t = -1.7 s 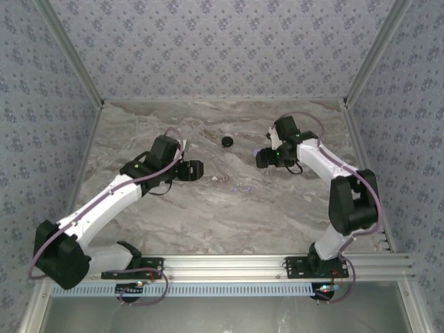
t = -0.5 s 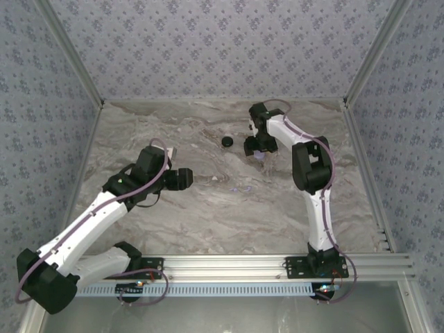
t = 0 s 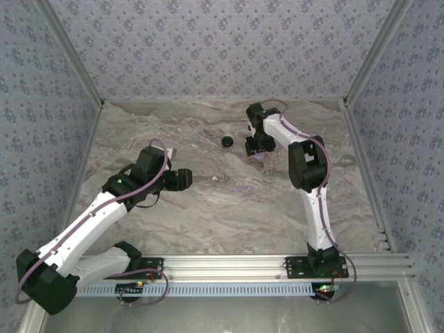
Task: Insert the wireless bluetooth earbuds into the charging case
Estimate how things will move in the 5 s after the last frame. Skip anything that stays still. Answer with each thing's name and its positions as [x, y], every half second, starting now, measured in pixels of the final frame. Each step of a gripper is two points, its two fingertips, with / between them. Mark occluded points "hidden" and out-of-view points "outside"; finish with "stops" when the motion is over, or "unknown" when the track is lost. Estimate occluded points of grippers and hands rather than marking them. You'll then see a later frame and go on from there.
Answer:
purple charging case: [259, 154] [252, 159] [245, 163] [239, 167] stops
robot's left gripper: [170, 176]/[189, 176] [170, 178]/[188, 177] [170, 179]/[189, 178] [175, 179]/[193, 179] [195, 171]/[210, 169] [212, 162]/[223, 160] [221, 164]/[230, 161] [228, 165]/[235, 163] [230, 168]/[237, 165] [233, 168]/[240, 166] [236, 170]/[242, 167]
robot's right gripper: [253, 154]/[264, 152] [246, 160]/[257, 157] [235, 168]/[245, 163] [232, 167]/[247, 161] [244, 166]/[259, 166] [243, 164]/[251, 167] [243, 163]/[248, 165] [243, 165]/[248, 168] stops

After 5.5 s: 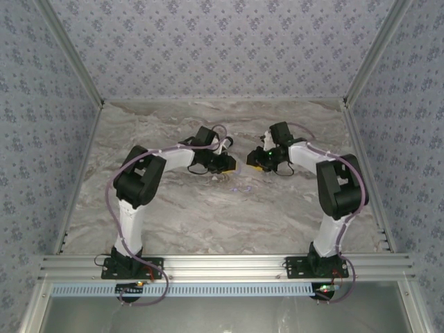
purple charging case: [234, 166] [228, 157] [228, 161] [229, 165] [229, 162] [230, 157] [230, 157] [230, 158] [229, 157] stops
robot's left gripper: [233, 170]/[236, 169] [225, 158]/[228, 158] [225, 163]/[227, 165] [227, 167]/[228, 170] [226, 164]/[227, 167] [229, 159]/[230, 162] [231, 161]/[232, 163] [232, 162]/[232, 165] [233, 159]/[234, 166] [232, 155]/[235, 162] [232, 154]/[234, 161]
robot's right gripper: [247, 164]/[253, 166] [252, 153]/[259, 155] [242, 158]/[249, 156] [237, 164]/[244, 161] [238, 164]/[246, 159] [235, 161]/[241, 154] [234, 158]/[237, 154] [233, 160]/[235, 156] [232, 158]/[233, 156] [232, 154]/[234, 152] [233, 154]/[234, 152]

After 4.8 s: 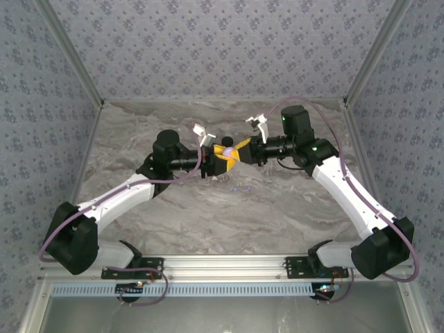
purple charging case: [228, 153] [229, 154] [229, 158] [229, 162] [229, 166] [228, 171] [226, 176] [222, 176] [220, 176] stops
robot's left gripper: [232, 155]/[234, 161] [234, 158]/[234, 160] [234, 162]/[235, 165] [233, 164]/[234, 168] [233, 167]/[234, 171] [229, 174]/[231, 178] [229, 178]/[230, 183] [224, 178]/[226, 183] [222, 179]/[224, 183] stops
robot's right gripper: [232, 153]/[234, 151] [233, 154]/[235, 152] [234, 160]/[238, 154] [234, 160]/[240, 154] [236, 157]/[244, 150] [258, 156]/[271, 153] [257, 186]/[267, 187] [254, 194]/[257, 194] [251, 188]/[253, 188] [245, 183]/[248, 183] [242, 184]/[249, 183]

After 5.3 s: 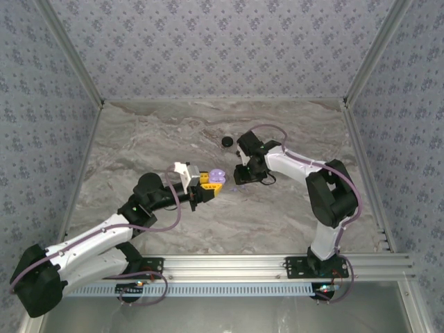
robot's left gripper: [219, 180]/[221, 184] [219, 180]/[221, 185] [219, 180]/[221, 185] [218, 180]/[220, 185] [218, 180]/[220, 185] [218, 180]/[220, 184] [219, 178]/[221, 183] [220, 178]/[223, 182] [220, 178]/[223, 182] [222, 177]/[225, 180] [224, 174]/[227, 177]
robot's right gripper: [239, 181]/[248, 180] [239, 186]/[247, 184] [239, 187]/[246, 185] [240, 187]/[247, 185] [241, 187]/[246, 185] [242, 186]/[246, 185] [252, 186]/[256, 186] [253, 179]/[257, 179] [253, 170]/[257, 171] [252, 161]/[256, 161] [240, 151]/[244, 150]

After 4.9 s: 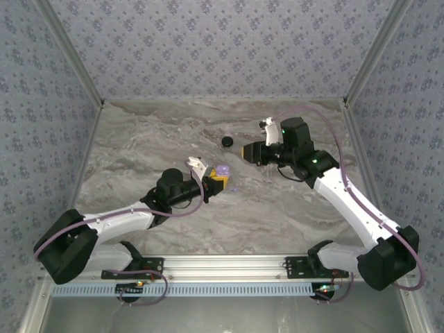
purple charging case: [222, 172] [223, 165] [222, 156] [221, 154] [212, 161] [206, 163] [205, 166] stops
robot's left gripper: [224, 175]/[227, 178] [224, 167]/[227, 171] [225, 158]/[228, 162] [225, 156]/[228, 159] [213, 164]/[217, 167] [208, 166]/[212, 169] [206, 168]/[210, 171] stops
robot's right gripper: [242, 151]/[246, 150] [230, 152]/[234, 150] [224, 151]/[228, 149] [229, 149]/[235, 147] [264, 172]/[274, 173] [264, 177]/[267, 177] [254, 172]/[255, 172] [254, 177]/[256, 177] [260, 181]/[262, 181] [258, 188]/[260, 187] [256, 184]/[263, 183]

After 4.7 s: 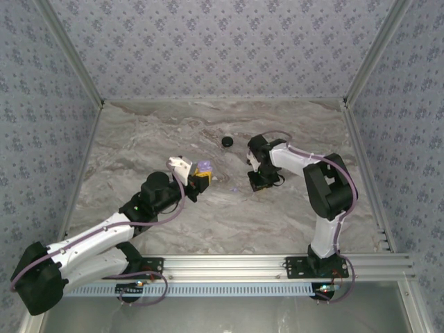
robot's right gripper: [257, 190]/[260, 189] [253, 183]/[263, 183] [250, 187]/[261, 188] [250, 189]/[259, 189] [250, 189]/[257, 190] [252, 189]/[255, 189] [248, 190]/[258, 186] [246, 190]/[256, 189] [247, 190]/[255, 190] stops

